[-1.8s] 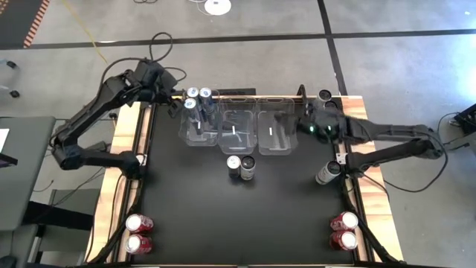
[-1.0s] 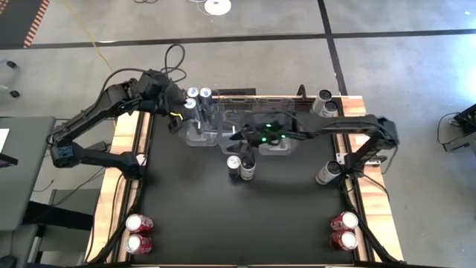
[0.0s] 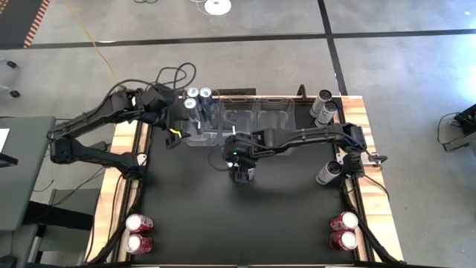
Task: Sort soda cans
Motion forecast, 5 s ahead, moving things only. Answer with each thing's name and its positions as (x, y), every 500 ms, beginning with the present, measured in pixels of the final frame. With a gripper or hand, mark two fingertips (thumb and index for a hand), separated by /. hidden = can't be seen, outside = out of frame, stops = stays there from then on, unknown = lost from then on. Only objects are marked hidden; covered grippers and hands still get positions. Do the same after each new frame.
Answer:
slim blue and silver can: (234, 166) (234, 166) (234, 166) (233, 166) (231, 164) (224, 156) (216, 137) (212, 116) (210, 119) (210, 115) (209, 113)
robot's left gripper: (189, 121)/(191, 135) (191, 127)/(192, 142) (191, 127)/(192, 142) (191, 127)/(192, 142) (189, 128)/(191, 142) (180, 128)/(183, 142) (175, 122)/(180, 136) (175, 119)/(180, 132) (175, 119)/(182, 131) stops
robot's right gripper: (230, 170)/(231, 156) (230, 173)/(231, 156) (230, 171)/(232, 152) (232, 173)/(234, 154) (230, 170)/(230, 159) (223, 162)/(222, 150) (215, 138)/(215, 126) (210, 112)/(212, 101) (207, 125)/(208, 115) (208, 112)/(210, 102) (208, 113)/(210, 101)

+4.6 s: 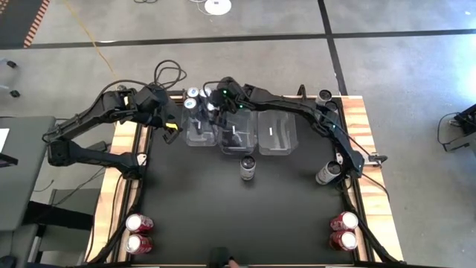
silver can with black top: (248, 168) (248, 168) (248, 168) (248, 168) (248, 168) (248, 168) (248, 168) (248, 168) (248, 168) (249, 166) (253, 153)
robot's left gripper: (175, 118)/(182, 130) (176, 116)/(184, 128) (176, 117)/(184, 128) (189, 103)/(196, 115) (219, 120)/(221, 135) (248, 148)/(248, 164) (253, 154)/(253, 174) (248, 153)/(248, 173) (249, 153)/(249, 173) (250, 157)/(250, 169) (255, 144)/(256, 156)
robot's right gripper: (208, 112)/(211, 102) (208, 113)/(210, 101) (207, 112)/(210, 99) (226, 107)/(231, 96) (259, 137)/(262, 124) (281, 119)/(287, 106) (295, 127)/(302, 115) (293, 134)/(301, 124) stops

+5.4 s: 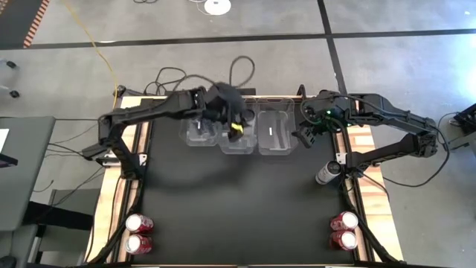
silver can with black top: (248, 124) (234, 99) (233, 103) stops
hand on the left: outside (213, 267)/(199, 264) (214, 267)/(201, 260) (214, 267)/(201, 256) (210, 267)/(197, 255) (206, 267)/(193, 255) outside outside outside outside outside
robot's left gripper: (245, 112)/(249, 124) (232, 88)/(237, 98) (231, 94)/(236, 103) (232, 97)/(237, 107) (231, 91)/(239, 105) (224, 70)/(234, 86) (219, 76)/(227, 93) (220, 81)/(227, 98) (220, 81)/(227, 99) (220, 85)/(226, 102) (219, 86)/(226, 103)
robot's right gripper: (292, 134)/(300, 125) (291, 133)/(300, 125) (291, 129)/(300, 122) (290, 131)/(300, 124) (292, 121)/(304, 116) (309, 103)/(324, 100) (319, 100)/(333, 97) (316, 103)/(335, 100) (303, 102)/(321, 100) (303, 97)/(321, 97) (313, 91)/(331, 94)

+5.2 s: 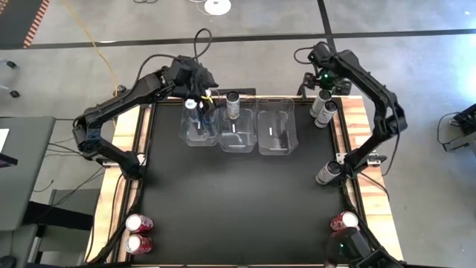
hand on the right: (329, 264)/(344, 264) (327, 254)/(344, 257) outside outside outside outside outside outside outside outside outside
robot's left gripper: (219, 87)/(225, 104) (219, 89)/(224, 107) (218, 89)/(223, 108) (220, 87)/(226, 104) (224, 91)/(229, 108) (224, 96)/(227, 114) (229, 85)/(234, 104) (226, 80)/(235, 97) (226, 82)/(234, 100) (223, 82)/(230, 99) (220, 84)/(228, 101)
robot's right gripper: (313, 90)/(330, 94) (312, 82)/(324, 89) (282, 81)/(293, 78) (315, 102)/(329, 98) (307, 102)/(322, 102) (309, 118)/(323, 123) (315, 131)/(329, 135) (317, 129)/(331, 132) (323, 127)/(337, 132) (317, 126)/(330, 130) (318, 119)/(336, 124)

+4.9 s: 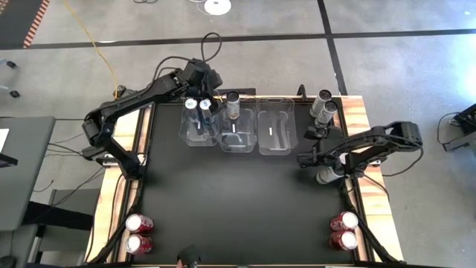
silver can with black top: (326, 115) (326, 115) (326, 115) (326, 115) (326, 115) (326, 115) (326, 115) (324, 115) (315, 116) (289, 100) (262, 94)
robot's left gripper: (220, 84)/(228, 101) (220, 84)/(228, 101) (221, 84)/(228, 101) (220, 84)/(228, 101) (220, 84)/(228, 101) (220, 84)/(228, 101) (220, 84)/(228, 101) (220, 84)/(228, 101) (221, 83)/(228, 100) (222, 84)/(229, 101) (210, 74)/(218, 91)
robot's right gripper: (317, 122)/(334, 127) (322, 116)/(338, 121) (321, 110)/(338, 117) (313, 111)/(330, 117) (317, 112)/(335, 116) (324, 105)/(341, 110) (323, 105)/(339, 109) (322, 106)/(335, 108) (308, 109)/(321, 110) (293, 88)/(307, 84) (249, 89)/(260, 81)

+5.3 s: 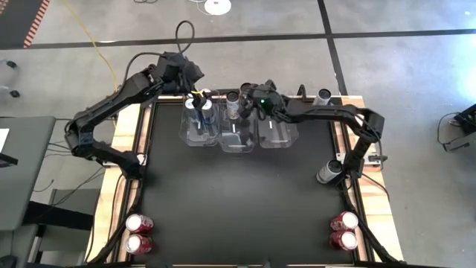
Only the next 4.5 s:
silver can with black top: (245, 100) (242, 109) stops
robot's right gripper: (240, 96)/(249, 87) (237, 102)/(246, 93) (239, 106)/(250, 96) (240, 102)/(252, 92) (242, 92)/(255, 83) (247, 109)/(257, 101) (237, 130)/(245, 122) (238, 135)/(241, 132) (240, 133)/(241, 133) (244, 121)/(244, 121)

